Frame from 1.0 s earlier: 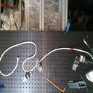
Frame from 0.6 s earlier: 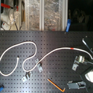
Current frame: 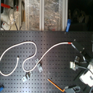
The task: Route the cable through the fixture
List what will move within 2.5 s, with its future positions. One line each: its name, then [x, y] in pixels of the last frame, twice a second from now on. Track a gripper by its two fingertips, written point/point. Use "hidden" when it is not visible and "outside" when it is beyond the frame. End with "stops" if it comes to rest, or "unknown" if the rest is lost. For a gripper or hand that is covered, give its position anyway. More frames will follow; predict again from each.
robot's right gripper: [83, 35]/[84, 34] [80, 35]/[81, 34] [76, 37]/[76, 36] [72, 38]/[72, 37] [71, 38]/[71, 37] [71, 37]/[71, 36]

